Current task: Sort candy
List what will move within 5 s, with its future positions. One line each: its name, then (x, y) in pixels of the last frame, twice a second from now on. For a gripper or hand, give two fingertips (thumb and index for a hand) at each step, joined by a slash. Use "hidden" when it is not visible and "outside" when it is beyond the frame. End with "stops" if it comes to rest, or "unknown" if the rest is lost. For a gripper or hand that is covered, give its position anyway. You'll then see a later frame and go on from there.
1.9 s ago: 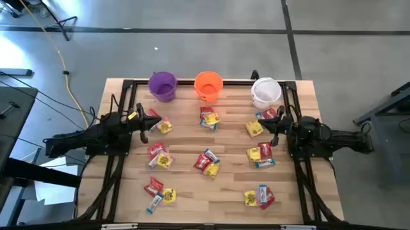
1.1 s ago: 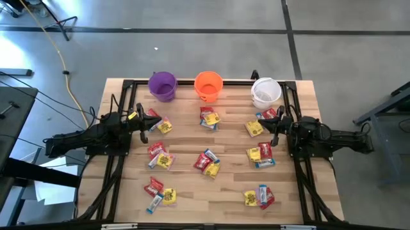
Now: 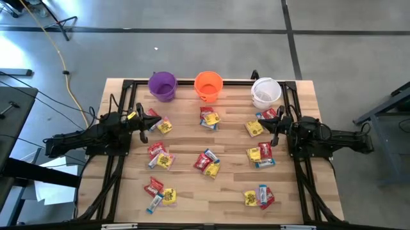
robot's left gripper: (161, 118)/(161, 118) (159, 115)/(159, 115) (168, 116)/(168, 116) (176, 121)/(176, 121) (179, 127)/(179, 127) (175, 135)/(175, 135) (165, 130)/(165, 130) (158, 124)/(160, 128) (161, 120)/(163, 127) (159, 126)/(160, 133) (162, 125)/(162, 128)

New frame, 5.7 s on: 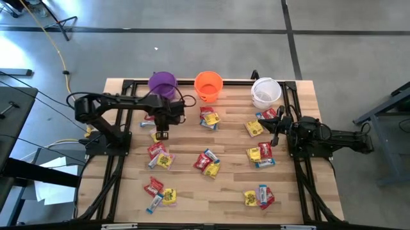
yellow candy packet: (156, 135) (158, 133) (159, 131) (174, 117) (201, 95) (211, 83) (215, 82) (215, 84) (215, 86) stops
robot's left gripper: (164, 126)/(164, 129) (163, 132)/(161, 139) (165, 131)/(164, 134) (175, 121)/(175, 121) (206, 83)/(206, 83) (216, 77)/(216, 77) (217, 78)/(218, 79) (211, 79)/(212, 82) (208, 80)/(209, 81) (212, 78)/(212, 78) (215, 78)/(215, 78)

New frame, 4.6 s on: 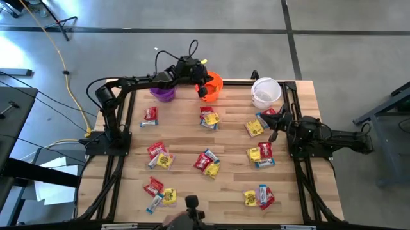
human hand: (184, 218)/(183, 212) (183, 220)/(181, 215) (179, 227)/(176, 223) outside outside outside outside outside outside outside outside
robot's left gripper: (213, 79)/(213, 79) (216, 78)/(216, 78) (210, 82)/(210, 82) (200, 86)/(200, 86) (197, 89)/(197, 89) (197, 89)/(197, 89) (197, 90)/(197, 90) (197, 90)/(197, 90) (198, 92)/(198, 92) (199, 98)/(199, 98) (199, 99)/(199, 99)
robot's right gripper: (260, 115)/(260, 115) (259, 114)/(259, 114) (259, 114)/(259, 114) (260, 113)/(260, 113) (261, 119)/(262, 118) (260, 126)/(264, 123) (260, 127)/(266, 125) (250, 127)/(255, 125) (247, 127)/(251, 124) (250, 124)/(253, 123) (261, 127)/(267, 125)

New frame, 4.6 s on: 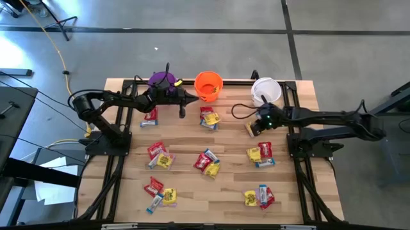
blue and white candy bar: (262, 120) hidden hidden hidden (253, 97) (262, 91) (265, 88) (262, 92) (261, 96) stops
robot's left gripper: (199, 99)/(199, 99) (199, 99)/(199, 99) (199, 100)/(199, 100) (197, 102)/(197, 102) (194, 95)/(194, 95) (193, 92)/(193, 92) (192, 91)/(192, 91) (194, 94)/(194, 94) (194, 94)/(194, 94) (189, 95)/(189, 95) (191, 102)/(191, 102)
robot's right gripper: (253, 125)/(255, 124) (262, 127)/(269, 124) (263, 128)/(269, 125) (266, 125)/(266, 125) (253, 111)/(253, 111) (271, 97)/(271, 97) (271, 96)/(271, 96) (270, 98)/(270, 98) (270, 94)/(275, 91) (243, 94)/(243, 94) (228, 101)/(228, 101)

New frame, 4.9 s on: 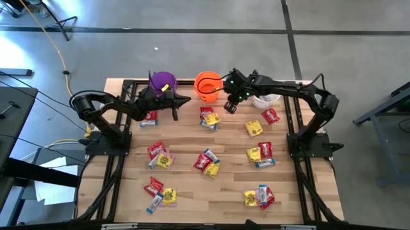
robot's left gripper: (191, 99)/(191, 99) (182, 112)/(182, 112) (181, 117)/(181, 117) (181, 117)/(181, 117) (185, 118)/(185, 118) (192, 119)/(192, 119) (194, 120)/(194, 120) (196, 119)/(196, 123) (199, 113)/(200, 118) (200, 111)/(202, 114) (203, 113)/(205, 115)

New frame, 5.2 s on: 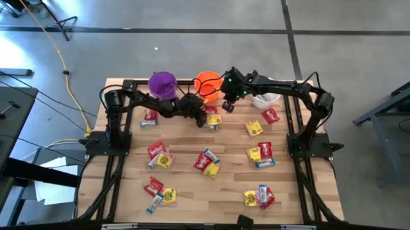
red candy packet: (209, 112) (205, 107) (179, 90) (164, 83) (163, 87) (164, 90) stops
yellow candy packet: (254, 154) (254, 154) (254, 154) (254, 154) (254, 154) (254, 154) (254, 154) (254, 154) (254, 154) (248, 144) (231, 116)
robot's left gripper: (204, 114)/(205, 115) (201, 109)/(201, 109) (172, 89)/(172, 89) (156, 85)/(156, 85) (160, 85)/(160, 85) (162, 78)/(165, 81) (184, 87)/(186, 92) (193, 103)/(194, 108) (193, 105)/(194, 110) (194, 106)/(196, 111) (193, 112)/(194, 117)
robot's right gripper: (224, 99)/(224, 99) (227, 97)/(227, 97) (231, 93)/(231, 93) (228, 97)/(228, 97) (222, 105)/(222, 105) (234, 111)/(234, 111) (249, 143)/(251, 137) (255, 161)/(255, 150) (258, 163)/(256, 154) (254, 151)/(254, 150) (225, 109)/(225, 109)

